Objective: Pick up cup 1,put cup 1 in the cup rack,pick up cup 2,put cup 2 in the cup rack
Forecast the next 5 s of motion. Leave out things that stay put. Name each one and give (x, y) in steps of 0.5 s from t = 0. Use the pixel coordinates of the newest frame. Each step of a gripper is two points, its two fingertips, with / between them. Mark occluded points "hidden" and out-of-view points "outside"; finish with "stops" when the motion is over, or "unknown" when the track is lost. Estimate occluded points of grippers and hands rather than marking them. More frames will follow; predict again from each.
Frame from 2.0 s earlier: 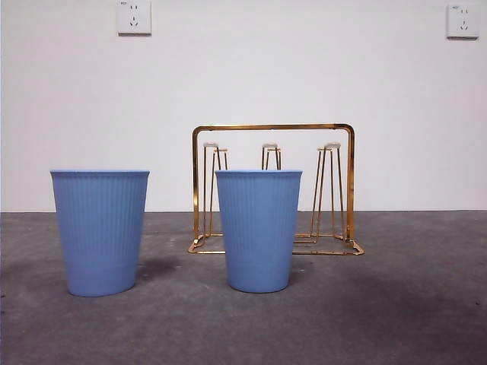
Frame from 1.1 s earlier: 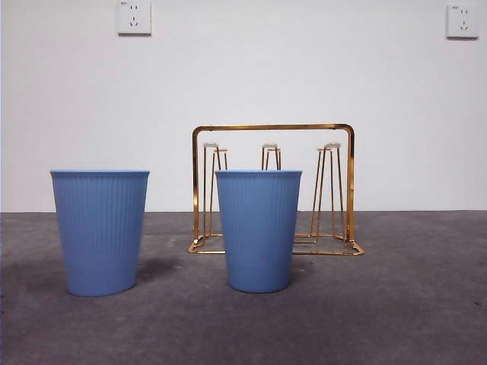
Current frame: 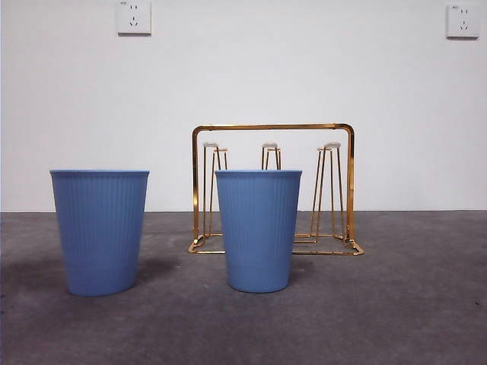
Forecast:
blue ribbed cup: (259, 228) (259, 228) (259, 228) (259, 228) (297, 27) hidden hidden hidden hidden hidden hidden
right gripper: outside (339, 25)/(404, 81) (258, 145)/(317, 162) (286, 207)/(296, 209) outside outside outside outside outside outside outside

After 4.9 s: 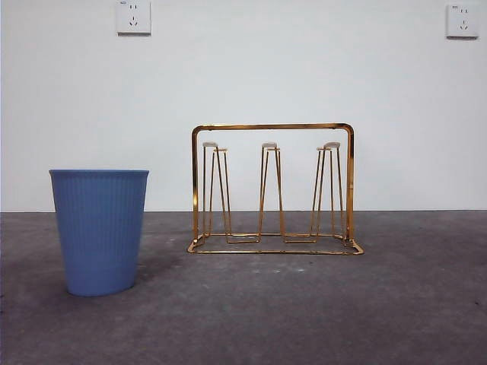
blue ribbed cup: hidden hidden hidden hidden (333, 63) (329, 113) (334, 152) (338, 181) (336, 184) stops
left gripper: outside outside outside outside (312, 56)/(356, 42) (310, 105)/(351, 98) (315, 143)/(357, 139) (317, 168)/(359, 165) (306, 221)/(377, 218) (356, 204)/(455, 170) outside

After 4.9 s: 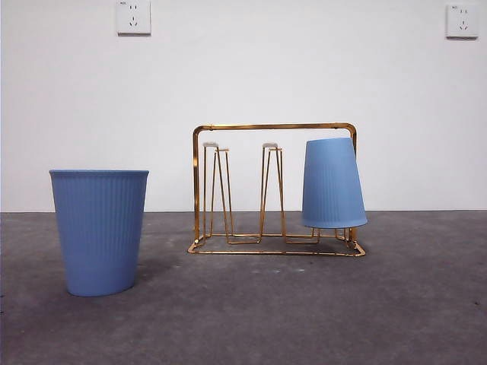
right gripper: outside outside (111, 187)/(179, 212) (132, 201)/(160, 212) outside outside outside outside outside outside outside

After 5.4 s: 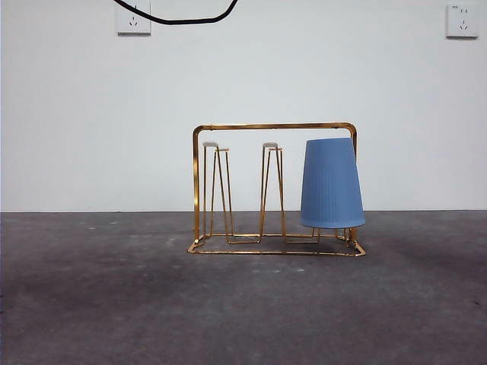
blue ribbed cup: hidden hidden hidden hidden (193, 14) (183, 49) (203, 81) (211, 95) (215, 94) (214, 79) (209, 105)
left gripper: outside outside outside outside outside (160, 22)/(207, 13) (183, 59)/(228, 53) (193, 74)/(236, 70) (197, 72)/(240, 68) (195, 57)/(239, 52) (193, 81)/(236, 81)

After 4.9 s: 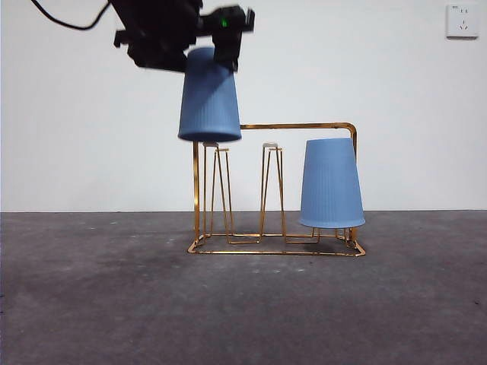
blue ribbed cup: (209, 97) (210, 165) (213, 181) stops
left gripper: (193, 73)/(235, 72) (196, 141)/(238, 144) (195, 166)/(239, 168) (179, 216)/(236, 213) (164, 178)/(229, 158) outside outside outside outside outside outside

